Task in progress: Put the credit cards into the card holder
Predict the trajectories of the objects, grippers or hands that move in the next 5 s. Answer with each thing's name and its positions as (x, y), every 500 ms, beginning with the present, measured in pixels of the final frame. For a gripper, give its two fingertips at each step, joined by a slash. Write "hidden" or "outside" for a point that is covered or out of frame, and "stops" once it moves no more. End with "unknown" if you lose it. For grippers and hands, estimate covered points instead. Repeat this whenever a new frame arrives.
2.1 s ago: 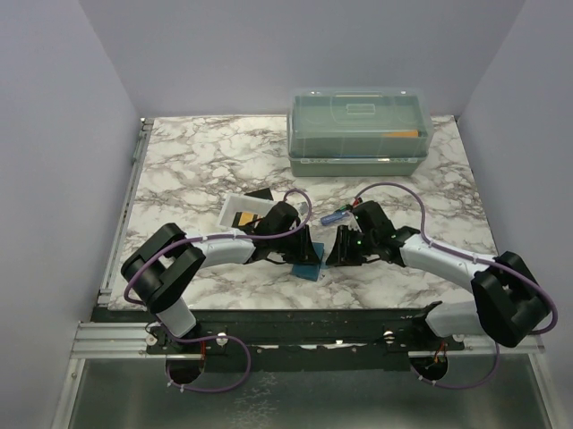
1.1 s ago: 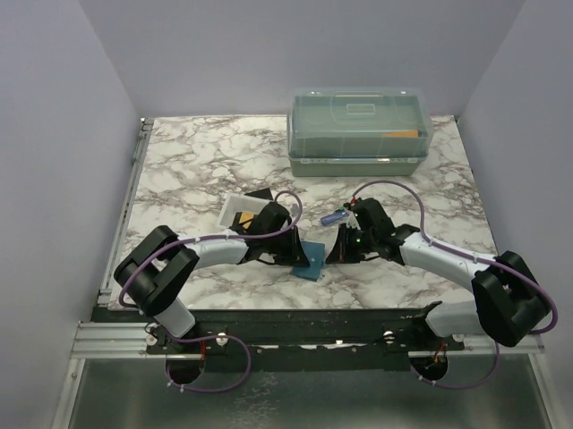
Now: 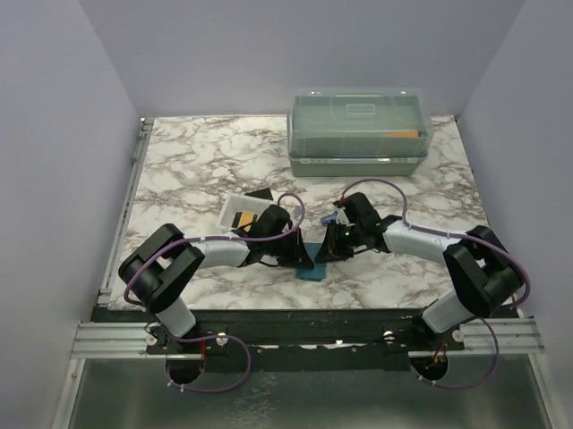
blue card holder: (311, 262) (311, 262) (311, 262) (307, 264) (305, 264) (304, 264) (304, 264) (303, 264) (300, 261) stops
robot's left gripper: (312, 266)/(312, 266) (312, 266)/(312, 266) (312, 266)/(312, 266) (311, 266)/(311, 266) (299, 252)/(301, 252) (290, 266)/(290, 266) (289, 267)/(289, 267) (289, 266)/(289, 266) (290, 267)/(290, 267) (282, 270)/(282, 270) (290, 258)/(293, 257)
robot's right gripper: (316, 259)/(319, 260) (316, 258)/(316, 258) (316, 258)/(316, 258) (310, 256)/(310, 256) (303, 254)/(303, 254) (300, 255)/(300, 255) (298, 255)/(298, 255) (297, 255)/(297, 255) (290, 258)/(290, 258) (287, 271)/(287, 271) (305, 290)/(305, 290)

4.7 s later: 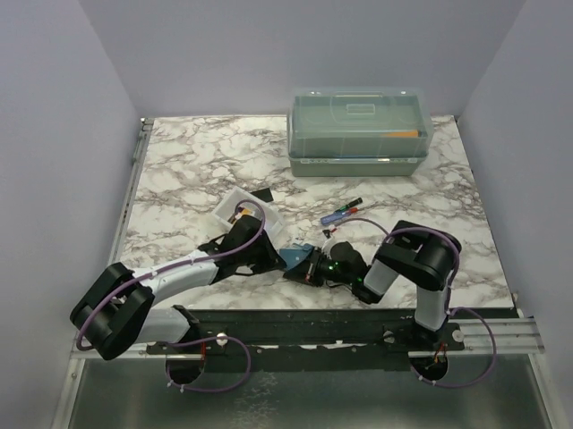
blue card holder: (298, 259) (301, 259) (305, 259) (308, 258) (312, 256) (313, 256) (313, 256) (314, 256) (314, 256) (314, 261) (313, 265)
robot's left gripper: (284, 265)/(285, 264) (290, 262)/(293, 261) (291, 261)/(297, 260) (297, 256)/(301, 255) (302, 250)/(305, 250) (303, 250)/(305, 250) (303, 250)/(305, 250) (303, 250)/(305, 250) (304, 250)/(305, 250) (304, 255)/(308, 254) (308, 255)/(310, 255)
robot's right gripper: (287, 276)/(287, 276) (312, 276)/(315, 276) (316, 256)/(329, 256) (320, 257)/(326, 257) (321, 260)/(328, 261) (316, 239)/(322, 238) (320, 242)/(324, 241) (322, 243)/(322, 243) (320, 249)/(320, 249) (318, 252)/(318, 252) (322, 258)/(323, 259)

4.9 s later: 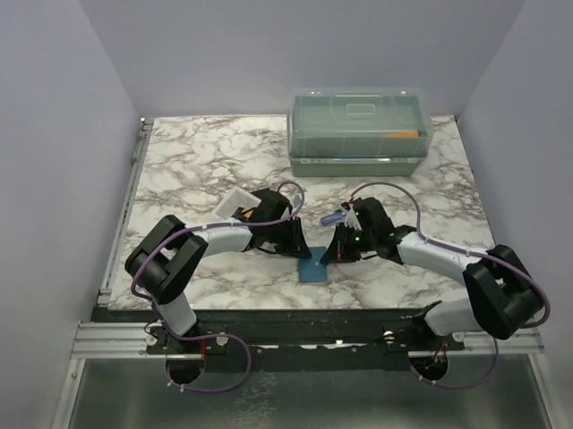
robot's left gripper: (307, 255)/(310, 255) (308, 255)/(311, 255) (308, 255)/(311, 255) (308, 255)/(312, 255) (308, 255)/(312, 255) (308, 255)/(312, 255) (303, 259)/(311, 258) (300, 274)/(302, 273) stops
robot's right gripper: (322, 260)/(322, 260) (320, 247)/(328, 247) (322, 256)/(329, 255) (321, 257)/(328, 257) (327, 258)/(327, 258) (323, 260)/(323, 260) (317, 268)/(317, 268) (313, 266)/(317, 267) (315, 267)/(315, 267) (314, 267)/(314, 267) (310, 266)/(310, 266)

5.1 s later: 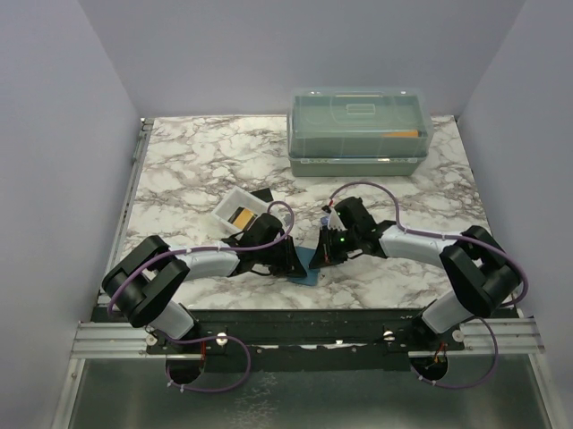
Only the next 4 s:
blue card holder: (304, 266) (304, 266) (304, 266) (308, 264) (311, 263) (318, 258) (331, 245) (344, 232) (352, 224)
robot's left gripper: (304, 274)/(306, 274) (304, 274)/(306, 274) (304, 274)/(306, 273) (291, 261)/(298, 259) (286, 265)/(298, 262) (314, 267)/(326, 266) (361, 244)/(373, 243) (350, 200)/(370, 210) (253, 142)/(284, 161)
robot's right gripper: (310, 266)/(310, 266) (307, 268)/(307, 268) (305, 265)/(305, 265) (306, 263)/(306, 263) (312, 242)/(322, 244) (335, 232)/(355, 234) (377, 206)/(401, 212) (414, 192)/(445, 194) (465, 183)/(501, 178)

